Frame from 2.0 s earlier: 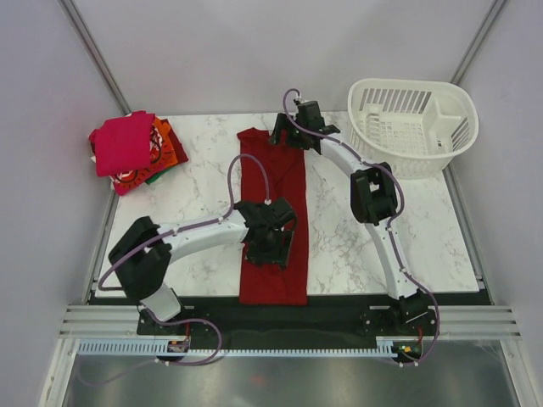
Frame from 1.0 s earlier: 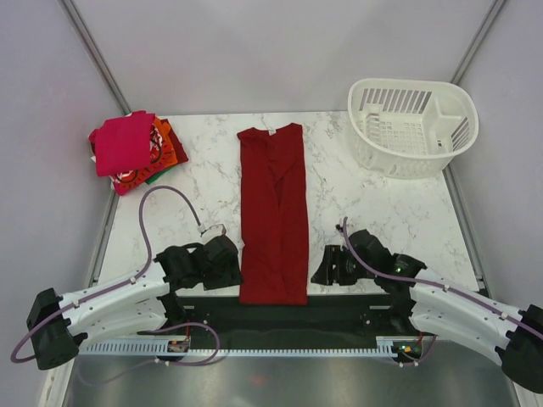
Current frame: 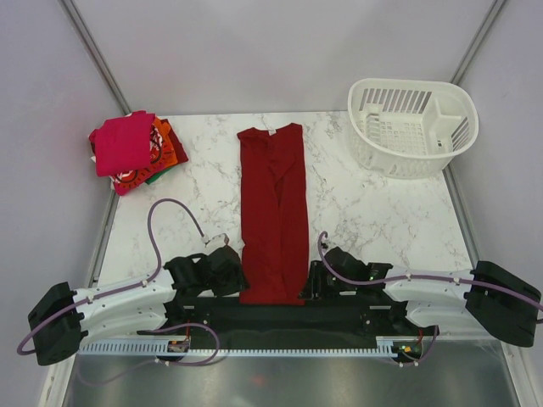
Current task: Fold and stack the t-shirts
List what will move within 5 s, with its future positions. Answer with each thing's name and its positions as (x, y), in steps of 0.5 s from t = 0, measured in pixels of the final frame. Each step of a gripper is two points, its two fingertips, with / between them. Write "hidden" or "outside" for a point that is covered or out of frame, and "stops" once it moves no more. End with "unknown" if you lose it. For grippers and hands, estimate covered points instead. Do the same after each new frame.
dark red t-shirt: (273, 216) (273, 216) (273, 216) (273, 216) (273, 216) (273, 216) (273, 215) (273, 206) (272, 188) stops
robot's left gripper: (235, 289)/(249, 285) (236, 289)/(250, 285) (238, 289)/(250, 285) (236, 300)/(254, 295) (240, 298)/(250, 296) (248, 295)/(248, 295) (251, 296)/(251, 296) (250, 277)/(252, 276) (246, 220)/(248, 220) (247, 198)/(249, 198) (240, 182)/(261, 177)
robot's right gripper: (299, 296)/(308, 297) (295, 292)/(311, 295) (302, 300)/(309, 301) (305, 301)/(306, 301) (304, 301)/(305, 301) (304, 296)/(304, 296) (306, 291)/(306, 291) (306, 266)/(306, 266) (310, 214)/(310, 214) (304, 194)/(304, 194) (298, 167)/(316, 169)

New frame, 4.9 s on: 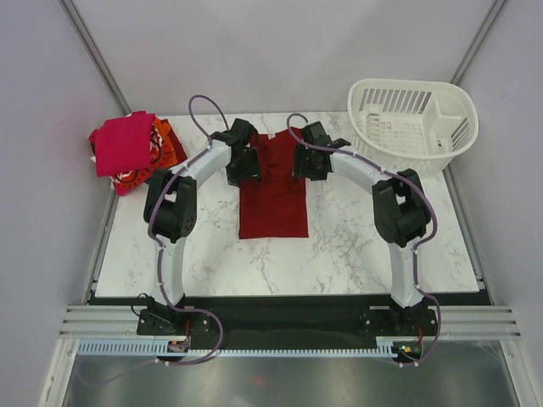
dark red t-shirt: (272, 185) (272, 185) (272, 185) (272, 185) (272, 185) (272, 185) (272, 185) (272, 185) (273, 201) (272, 211) (274, 212)
robot's left gripper: (242, 185)/(259, 182) (233, 161)/(251, 157) (253, 193)/(258, 192) (256, 179)/(264, 178) (226, 192)/(250, 189) (224, 243)/(245, 237) (236, 234)/(252, 228) (248, 235)/(248, 235) (243, 242)/(243, 242) (231, 230)/(231, 230) (245, 192)/(245, 192)
robot's right gripper: (296, 175)/(313, 177) (298, 160)/(306, 161) (288, 182)/(289, 182) (294, 170)/(296, 171) (302, 166)/(326, 170) (306, 227)/(325, 232) (298, 231)/(312, 235) (303, 232)/(303, 232) (302, 234)/(302, 234) (309, 220)/(309, 220) (311, 194)/(311, 194)

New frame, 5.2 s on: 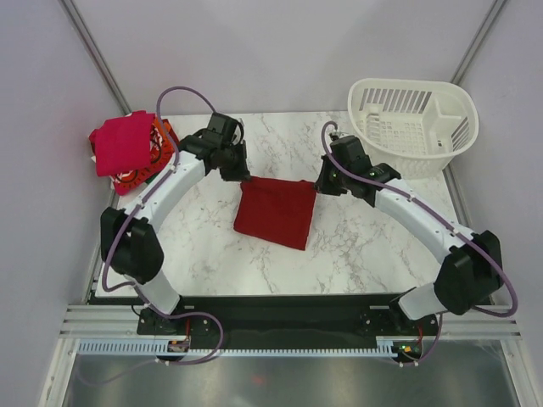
dark red t-shirt: (276, 211) (276, 203) (276, 201) (273, 203) (268, 205) (264, 208) (264, 208) (264, 208) (268, 210) (266, 204) (243, 177)
robot's left gripper: (250, 179)/(250, 179) (254, 162)/(268, 158) (237, 159)/(246, 157) (247, 205)/(250, 204) (249, 213)/(251, 212) (215, 198)/(241, 192) (223, 186)/(248, 182) (227, 191)/(246, 185) (245, 190)/(252, 188) (257, 190)/(257, 190) (241, 147)/(241, 147)
robot's right gripper: (316, 187)/(316, 187) (306, 169)/(327, 174) (279, 170)/(286, 170) (267, 210)/(267, 210) (288, 231)/(288, 231) (293, 214)/(313, 212) (308, 248)/(331, 244) (307, 258)/(329, 254) (307, 261)/(329, 257) (305, 261)/(326, 258) (302, 260)/(323, 256)

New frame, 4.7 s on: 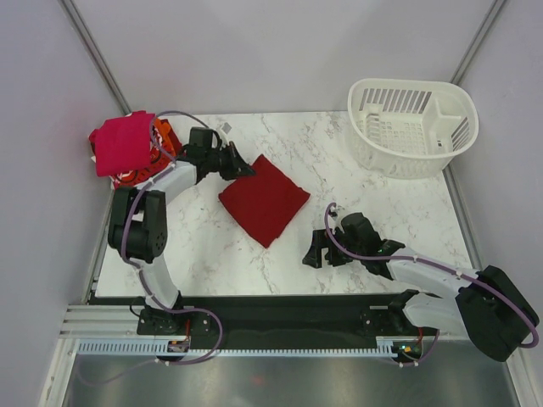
dark red t-shirt: (264, 200) (232, 165) (197, 124) (127, 124) (107, 133) (106, 143) (104, 148) (105, 148) (110, 145) stops
robot's left gripper: (254, 174)/(255, 174) (230, 137)/(230, 137) (192, 98)/(192, 98) (102, 88)/(102, 88) (84, 107)/(90, 97) (61, 132)/(75, 111) (54, 135)/(66, 118) (82, 141)/(92, 126) (115, 121)/(130, 106) (95, 59)/(120, 38) (113, 56)/(144, 38)

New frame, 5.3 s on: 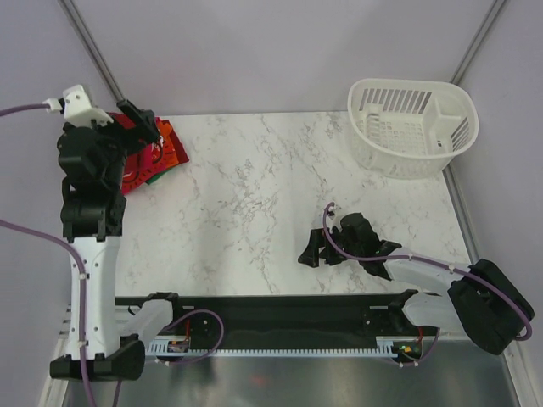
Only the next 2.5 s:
robot's left gripper: (117, 123)/(151, 110) (147, 213)/(176, 204) (153, 225)/(176, 215) (179, 205)/(201, 204) (177, 195)/(204, 196) (177, 195)/(204, 196)
robot's right gripper: (299, 260)/(319, 255) (301, 261)/(320, 257) (301, 262)/(320, 258) (301, 263)/(320, 259) (301, 263)/(320, 259) (295, 213)/(320, 208)

